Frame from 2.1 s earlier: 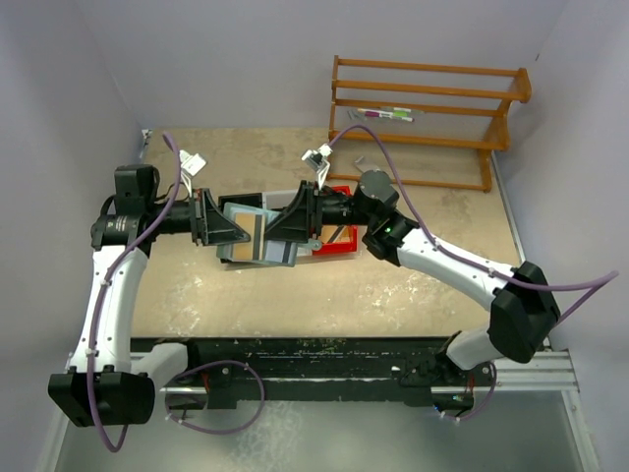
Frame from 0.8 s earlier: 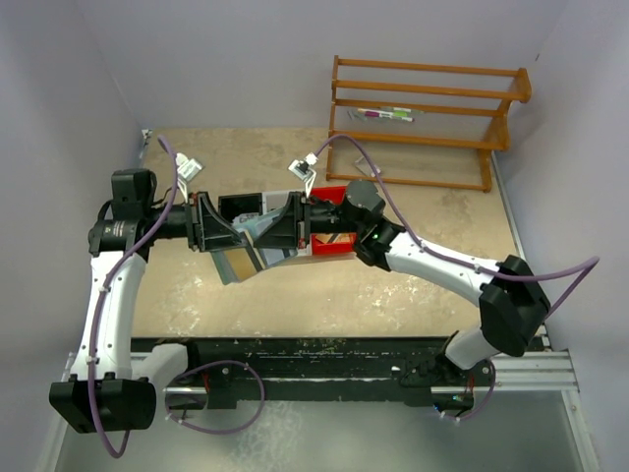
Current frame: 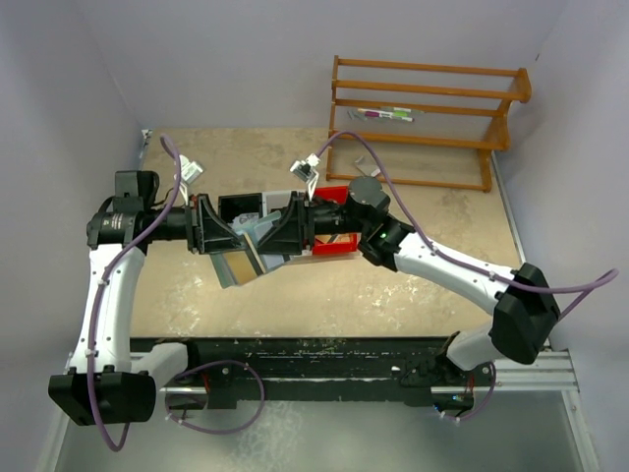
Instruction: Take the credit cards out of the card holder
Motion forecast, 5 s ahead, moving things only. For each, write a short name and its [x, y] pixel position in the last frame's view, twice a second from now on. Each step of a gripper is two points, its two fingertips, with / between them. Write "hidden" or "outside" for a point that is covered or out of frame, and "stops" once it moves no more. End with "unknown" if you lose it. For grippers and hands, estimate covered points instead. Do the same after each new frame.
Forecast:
green card holder: [250, 252] [244, 255] [239, 258] [264, 280] [300, 306] [316, 316] [316, 316] [316, 316] [316, 312] stops
robot's left gripper: [248, 244]/[248, 245] [247, 239]/[248, 240] [249, 235]/[249, 236] [249, 240]/[248, 242] [246, 238]/[247, 238] [230, 230]/[238, 235] [219, 224]/[228, 229] [219, 225]/[227, 229] [222, 228]/[229, 232] [224, 244]/[230, 256] [253, 270]/[253, 283]
robot's right gripper: [256, 249]/[257, 244] [248, 252]/[249, 250] [246, 257]/[246, 257] [259, 252]/[259, 252] [266, 235]/[266, 235] [281, 258]/[306, 245] [277, 344]/[301, 315] [288, 332]/[308, 309] [298, 321]/[307, 311] [299, 311]/[299, 311] [293, 304]/[293, 304]

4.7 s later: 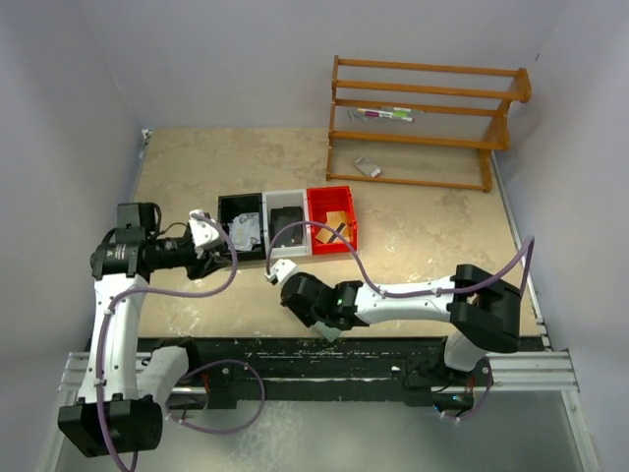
green card holder: [313, 312] [313, 308] [307, 303] [305, 300] [304, 300] [300, 301] [297, 302] [293, 304] [286, 291] [280, 266] [287, 263]
robot's left gripper: [230, 251]/[234, 263] [261, 276]/[260, 288] [283, 288]/[278, 302] [280, 283]/[278, 288] [277, 294]/[277, 294] [279, 295]/[279, 295] [278, 295]/[278, 295] [280, 285]/[276, 303] [260, 262]/[265, 290] [271, 254]/[269, 287] [266, 257]/[269, 290]
robot's right gripper: [298, 309]/[298, 309] [291, 303]/[291, 303] [283, 293]/[283, 293] [284, 292]/[284, 292] [287, 300]/[305, 282] [295, 321]/[313, 290] [304, 325]/[320, 300] [309, 308]/[309, 308] [305, 288]/[305, 288] [294, 265]/[294, 265] [304, 263]/[304, 263]

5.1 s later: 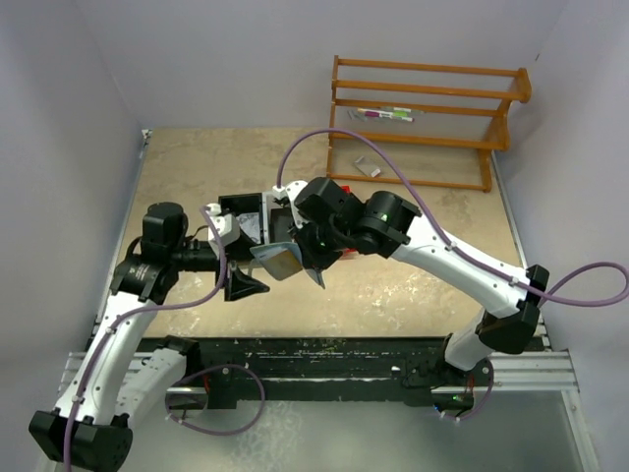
green card holder: [288, 263] [285, 259] [285, 257] [289, 255] [290, 232] [275, 226] [272, 225] [271, 224] [270, 225] [270, 228] [270, 231]
gold credit card: [282, 265] [274, 260] [270, 257] [274, 254] [276, 235] [268, 227] [266, 225] [265, 224] [264, 224] [265, 228] [267, 231]
robot's left gripper: [267, 255]/[270, 287] [275, 251]/[276, 274] [278, 252]/[275, 266] [276, 257]/[275, 260] [278, 239]/[278, 240] [269, 232]/[271, 232] [265, 230]/[267, 230] [267, 230]/[268, 229] [265, 228]/[267, 228] [266, 232]/[266, 232] [266, 235]/[265, 235]
robot's right gripper: [305, 263]/[305, 263] [301, 261]/[301, 261] [298, 267]/[298, 267] [302, 262]/[302, 260] [321, 215]/[350, 203] [297, 208]/[306, 199] [280, 225]/[283, 223] [276, 227]/[277, 226] [273, 227]/[273, 227] [274, 233]/[274, 233] [277, 236]/[277, 236]

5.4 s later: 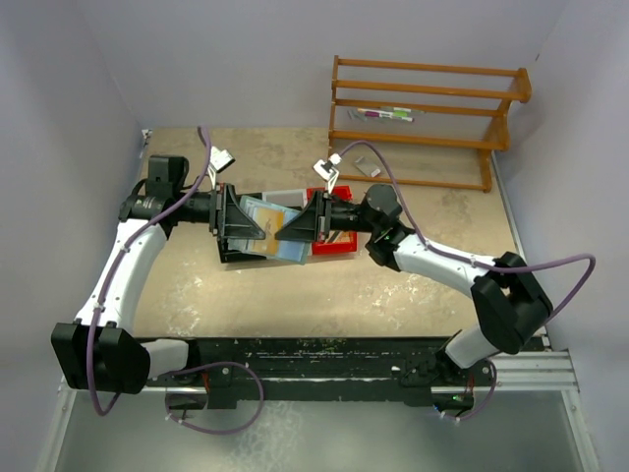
green card holder: [270, 230] [271, 232] [266, 231] [261, 230] [263, 234] [266, 233] [266, 235] [267, 240] [271, 248] [275, 248] [280, 248]
gold credit card: [267, 231] [281, 236] [308, 224] [336, 212] [329, 222] [329, 227] stops
robot's left gripper: [266, 235]/[265, 235] [266, 236]/[265, 236] [260, 229]/[262, 230] [253, 235]/[256, 237] [256, 238]/[257, 240] [257, 236]/[258, 239] stops
robot's right gripper: [274, 236]/[274, 236] [288, 239]/[288, 239] [328, 225]/[328, 225] [340, 214]/[340, 214] [333, 222]/[333, 222] [326, 192]/[350, 189] [277, 221]/[287, 204] [264, 230]/[266, 222] [265, 232]/[265, 232] [280, 232]/[280, 232] [278, 232]/[278, 232]

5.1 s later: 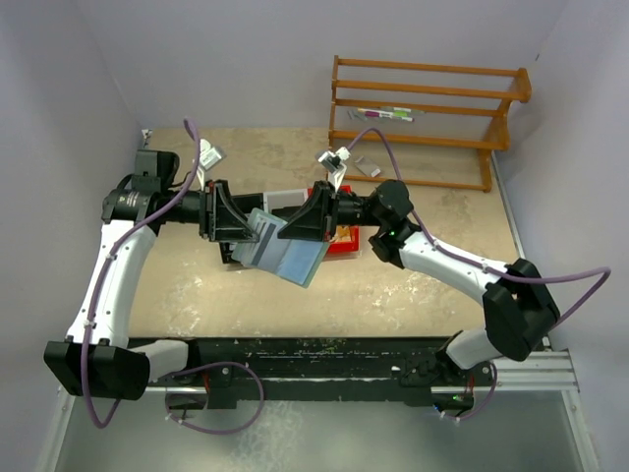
green card holder: [280, 248] [275, 245] [261, 234] [258, 231] [264, 235] [264, 240] [265, 244] [262, 242] [266, 245] [268, 255] [269, 250]
black credit card: hidden hidden hidden hidden hidden hidden hidden [257, 241] [261, 244] [262, 255] [260, 249]
robot's left gripper: [260, 234]/[259, 236] [260, 235]/[260, 236] [246, 224]/[247, 225] [244, 222]/[245, 223] [251, 226]/[252, 227] [255, 228]/[256, 229] [255, 232]/[256, 233] [251, 230]/[252, 231] [255, 232]/[256, 233] [258, 241]/[261, 245] [259, 251]/[261, 254]
robot's right gripper: [277, 232]/[277, 232] [281, 240]/[277, 231] [277, 233]/[288, 228] [260, 238]/[268, 235] [262, 233]/[264, 232] [265, 238]/[265, 238] [268, 245]/[268, 244] [268, 246]/[270, 243] [270, 247]/[270, 246] [275, 257]/[275, 257] [276, 243]/[276, 243]

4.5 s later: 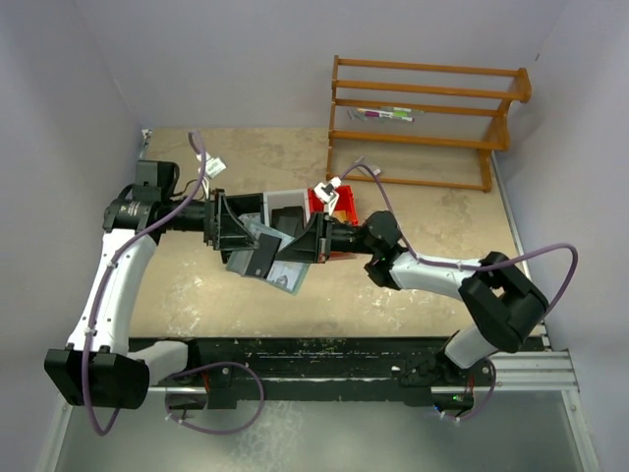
green card holder: [268, 256] [269, 250] [269, 246] [268, 237] [264, 227] [263, 225] [263, 228] [263, 230] [263, 236] stops
black credit card: [262, 256] [261, 250] [260, 245] [260, 237] [257, 227] [256, 225] [254, 227] [254, 230] [259, 236] stops
robot's left gripper: [258, 239]/[260, 244] [258, 250]/[261, 254] [261, 252]/[261, 253] [261, 243]/[262, 243] [257, 229]/[258, 229] [257, 228]/[257, 228] [256, 233]/[256, 233] [257, 236]/[256, 236] stops
robot's right gripper: [275, 257]/[275, 257] [276, 243]/[276, 243] [274, 251]/[275, 250] [315, 216]/[325, 211] [274, 230]/[280, 224] [266, 232]/[270, 229] [264, 233]/[264, 233] [264, 234]/[264, 234] [272, 243]/[272, 243] stops

